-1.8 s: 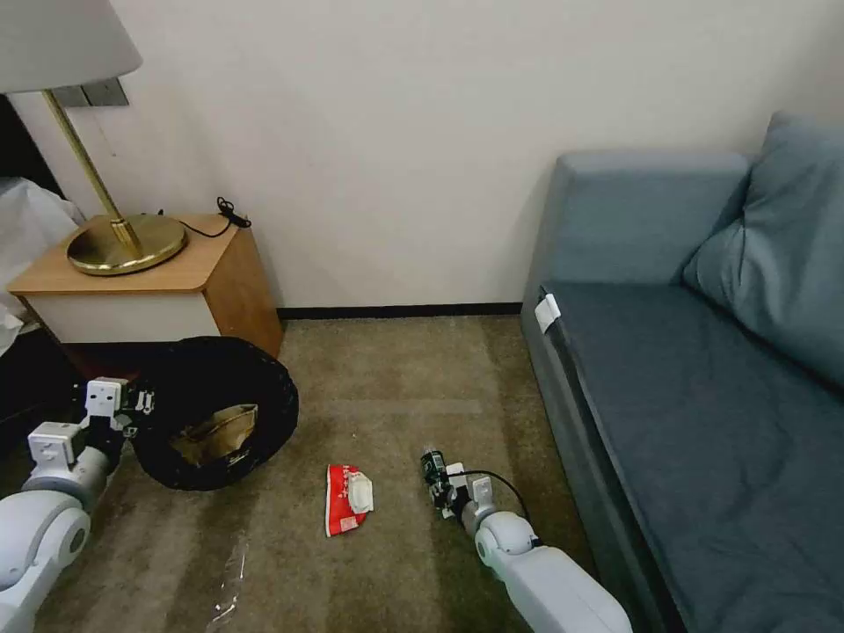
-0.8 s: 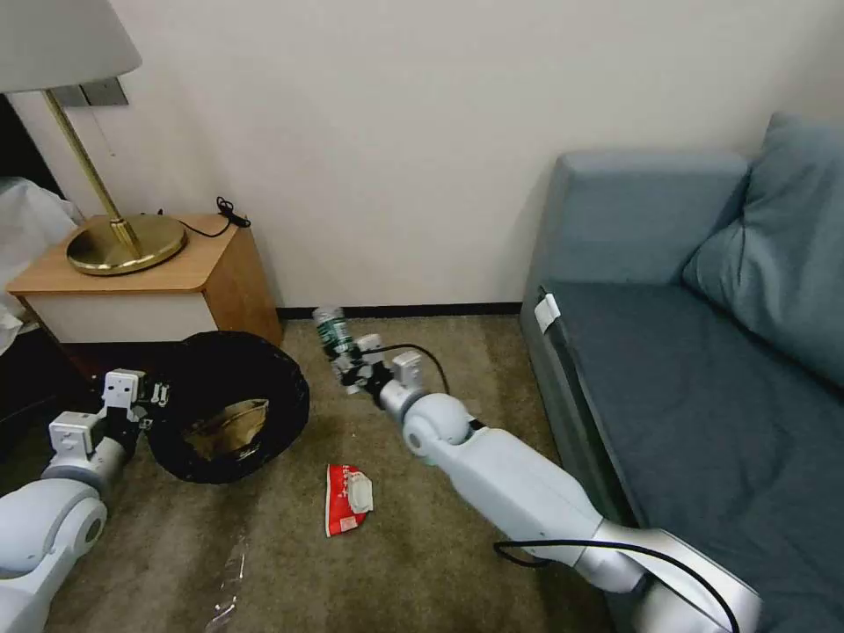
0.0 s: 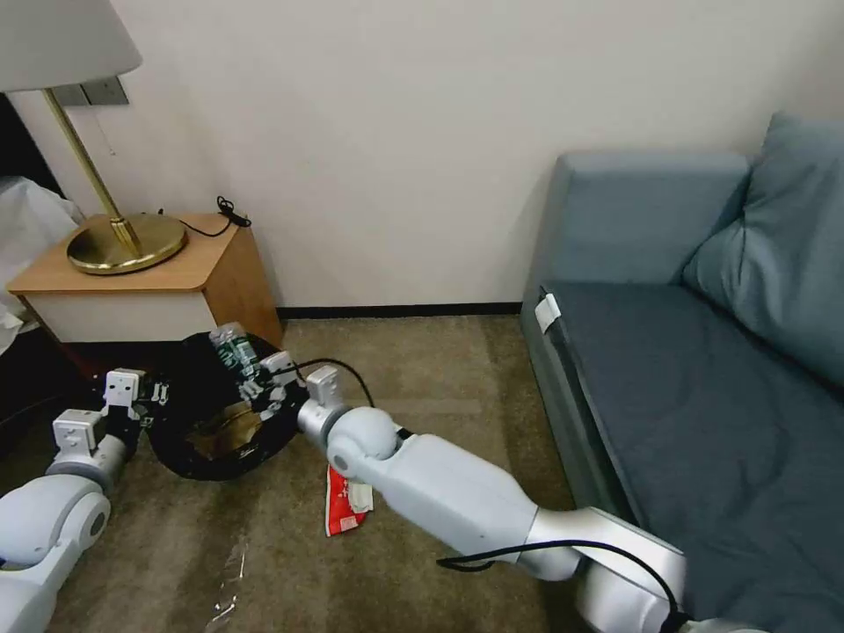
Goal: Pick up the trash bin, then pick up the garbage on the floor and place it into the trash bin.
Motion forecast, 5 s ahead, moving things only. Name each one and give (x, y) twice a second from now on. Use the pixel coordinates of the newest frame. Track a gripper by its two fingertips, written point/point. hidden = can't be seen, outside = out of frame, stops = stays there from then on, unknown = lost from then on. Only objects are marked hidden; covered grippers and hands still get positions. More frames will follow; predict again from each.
trash bin with black liner: (227, 405) (226, 409) (223, 409) (215, 411) (218, 404) (216, 418) (216, 424) (215, 427) (213, 428) (213, 431) (210, 435)
plastic bottle with green label: (243, 365) (232, 377) (211, 425) (196, 422) (195, 411) (195, 423) (195, 429) (194, 432) (192, 433) (190, 436) (188, 440)
crumpled brown paper: (227, 430) (223, 433) (223, 433) (220, 430) (222, 419) (223, 431) (224, 437) (223, 440) (222, 441) stops
robot's left gripper: (166, 370)/(169, 370) (165, 374)/(168, 374) (162, 373)/(165, 373) (153, 376)/(156, 377) (151, 368)/(154, 368) (148, 382)/(151, 382) (149, 385)/(153, 385) (149, 389)/(152, 389) (145, 393)/(148, 394) stops
robot's right gripper: (248, 366)/(236, 372) (244, 383)/(219, 395) (255, 376)/(203, 400) (341, 383)/(295, 401) (374, 434)/(333, 452) (368, 470)/(329, 492) (366, 489)/(328, 512) (363, 497)/(325, 522) (364, 506)/(327, 532) (361, 515)/(332, 536) (359, 521)/(345, 532)

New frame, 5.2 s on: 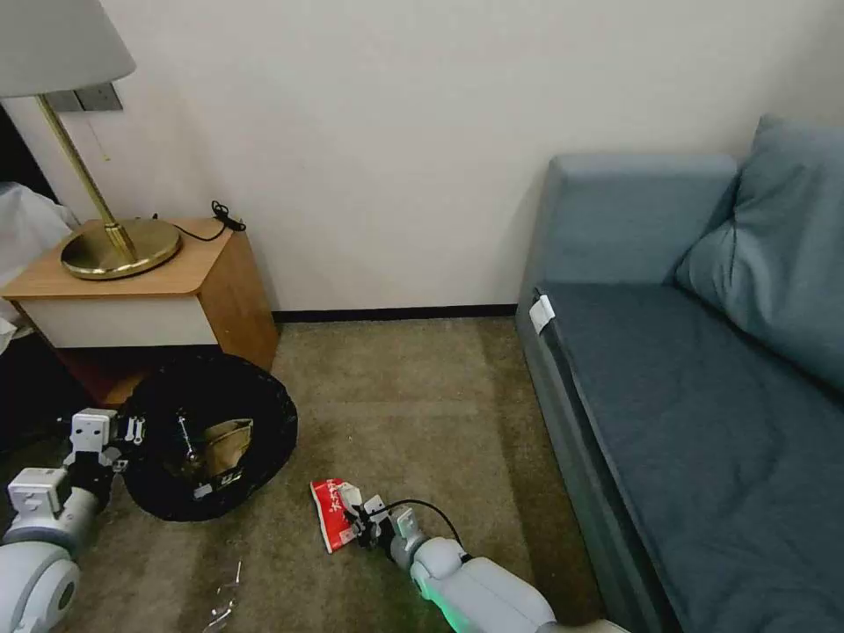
trash bin with black liner: (208, 437) (213, 429) (218, 422) (225, 416) (231, 411) (237, 407) (238, 407) (233, 412) (229, 416) (227, 415) (200, 404)
plastic bottle with green label: (186, 442) (191, 434) (196, 426) (205, 420) (212, 415) (219, 413) (223, 413) hidden hidden (208, 418) (195, 421)
red and white packet: (338, 513) (345, 496) (352, 480) (395, 386) (365, 324) (275, 337) (216, 375) (217, 394) (226, 412) (236, 426) (227, 415)
crumpled brown paper: (218, 448) (222, 441) (227, 434) (233, 428) (241, 423) (247, 421) (249, 422) (247, 425) hidden hidden hidden
robot's left gripper: (141, 400)/(145, 400) (147, 395)/(150, 396) (152, 385)/(155, 386) (160, 382)/(163, 382) (167, 376)/(170, 376) (171, 374)/(175, 374) (175, 375)/(178, 375) (168, 380)/(171, 380) (167, 387)/(170, 387) (161, 386)/(164, 386) (129, 400)/(132, 399)
robot's right gripper: (356, 523)/(348, 530) (344, 519)/(344, 519) (364, 480)/(363, 481) (418, 415)/(417, 415) (395, 315)/(394, 315) (284, 331)/(284, 331) (233, 377)/(231, 378) (251, 386)/(221, 399) (294, 382)/(247, 406) (289, 353)/(237, 377) (392, 303)/(345, 308)

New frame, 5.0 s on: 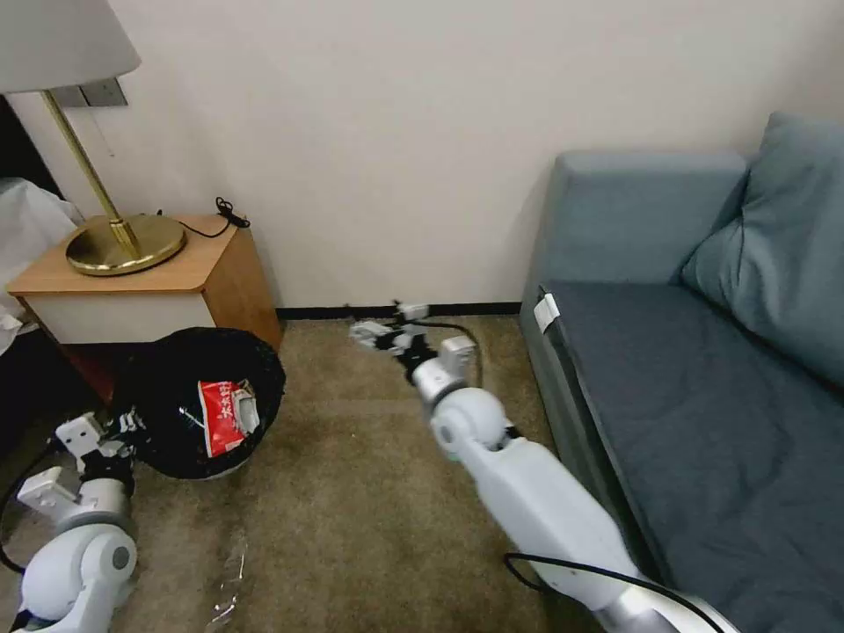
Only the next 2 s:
trash bin with black liner: (200, 404) (181, 444) (170, 454) (162, 458) (162, 458)
plastic bottle with green label: (195, 421) (179, 462) (175, 473) hidden hidden
red and white packet: (227, 415) (210, 447) (200, 454) (189, 450) (189, 450)
robot's left gripper: (129, 400)/(132, 399) (118, 451)/(120, 449) (107, 467)/(109, 465) (84, 481)/(107, 460) (31, 479)/(95, 439)
robot's right gripper: (392, 303)/(345, 308) (439, 320)/(395, 322) (435, 336)/(393, 340) (432, 345)/(390, 349) (437, 348)/(396, 348)

